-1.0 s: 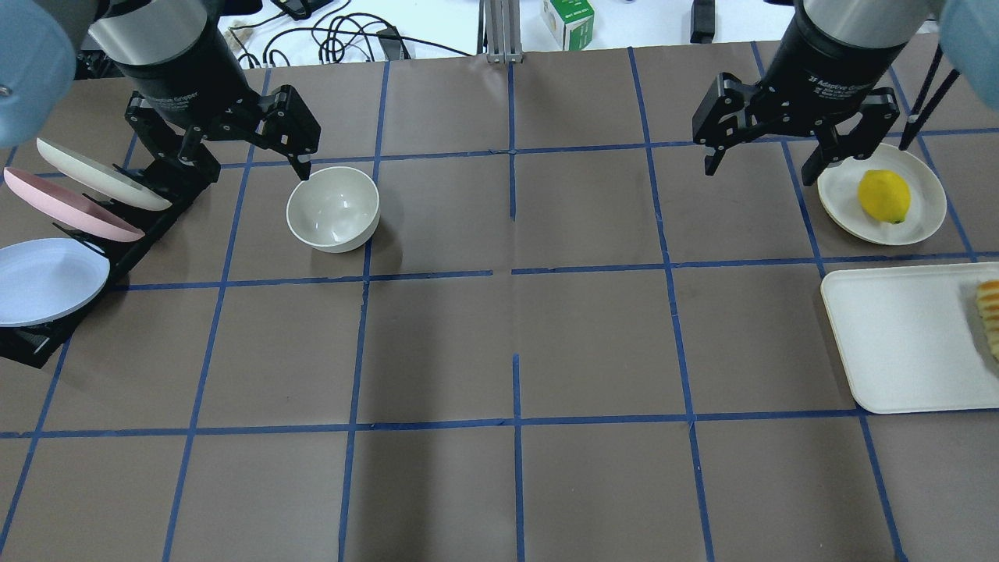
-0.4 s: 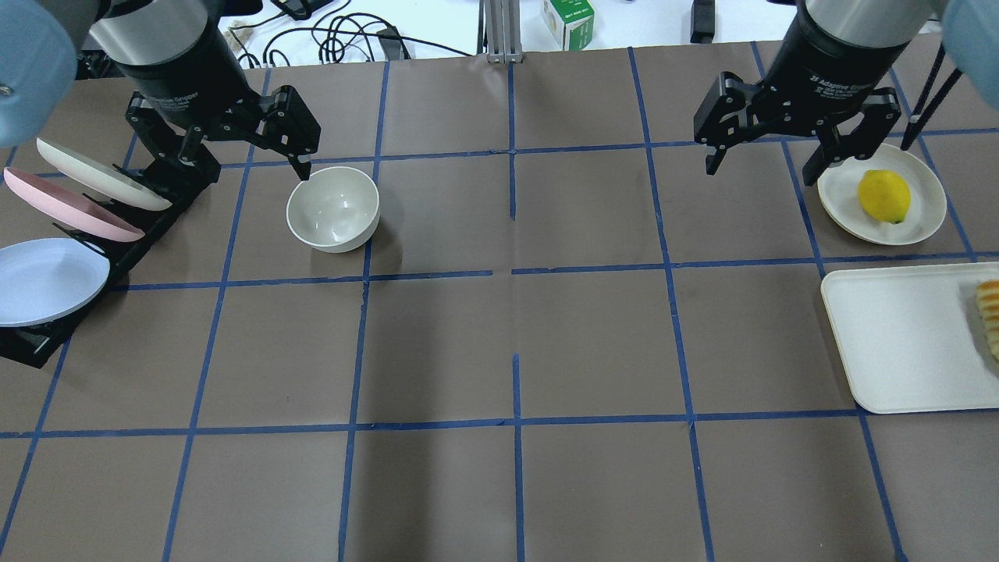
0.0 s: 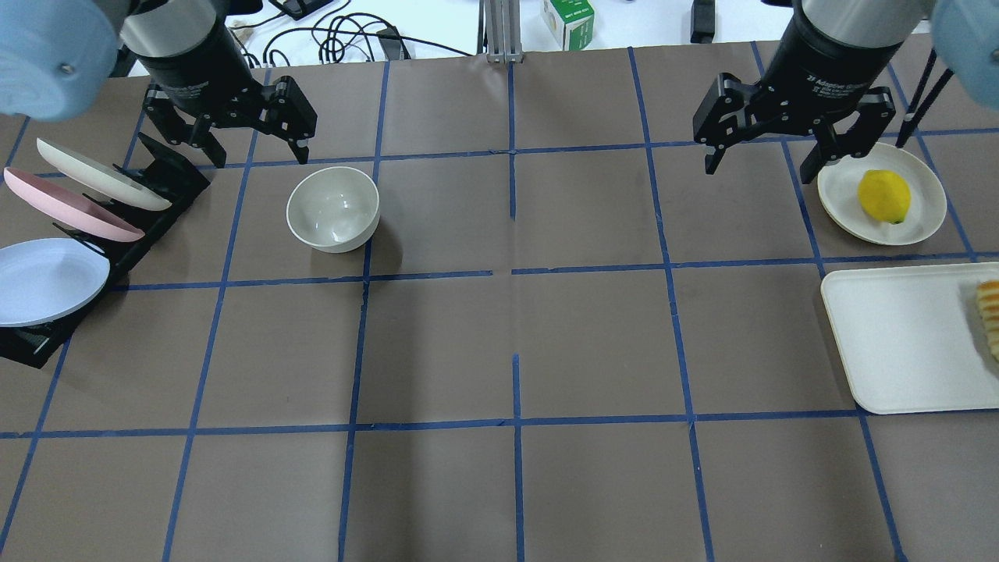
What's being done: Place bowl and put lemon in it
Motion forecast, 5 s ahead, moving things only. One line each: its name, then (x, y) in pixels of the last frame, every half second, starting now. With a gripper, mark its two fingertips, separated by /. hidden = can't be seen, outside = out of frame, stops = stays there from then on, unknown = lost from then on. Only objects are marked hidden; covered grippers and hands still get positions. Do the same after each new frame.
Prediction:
white bowl: (332, 209) (332, 209) (332, 209) (332, 209) (347, 205) (397, 217) (450, 231) (504, 245) stops
yellow lemon: (884, 195) (884, 195) (884, 195) (884, 195) (884, 195) (884, 195) (884, 195) (884, 195) (865, 184) (844, 171) (798, 162)
robot's left gripper: (227, 162)/(302, 158) (242, 170)/(301, 167) (267, 202)/(319, 199) (286, 219)/(325, 217) (313, 215)/(313, 215) (340, 209)/(340, 209) (436, 233)/(436, 233) (469, 259)/(469, 259) (460, 260)/(467, 258) (390, 215)/(447, 202) (294, 185)/(362, 184)
robot's right gripper: (712, 168)/(799, 177) (771, 150)/(853, 164) (864, 145)/(937, 148) (885, 161)/(954, 158) (869, 164)/(929, 154) (852, 176)/(907, 165) (850, 185)/(903, 173) (856, 195)/(903, 186) (871, 196)/(907, 190) (899, 175)/(944, 172) (767, 153)/(813, 155)

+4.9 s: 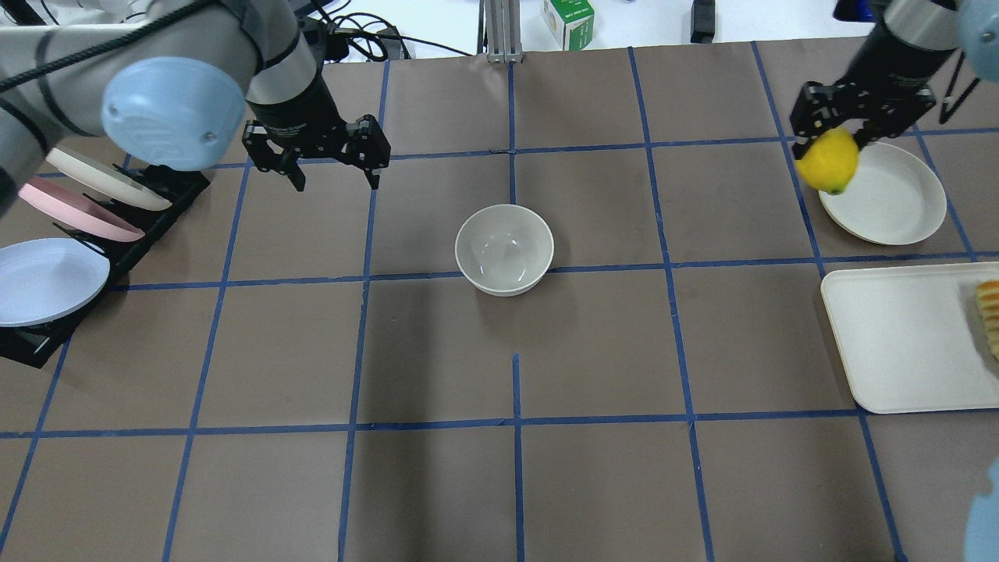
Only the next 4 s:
yellow lemon: (827, 161) (668, 165) (569, 199) (516, 229) (506, 247) (507, 254) stops
robot's left gripper: (310, 187)/(377, 184) (257, 200)/(331, 201) (247, 210)/(323, 209) stops
robot's right gripper: (800, 155)/(845, 156) (643, 156)/(689, 162) (535, 191)/(577, 197) (492, 226)/(531, 229) (490, 244)/(527, 246) (491, 249)/(527, 251) (482, 237)/(538, 241) (559, 182)/(626, 185) (683, 154)/(761, 162)

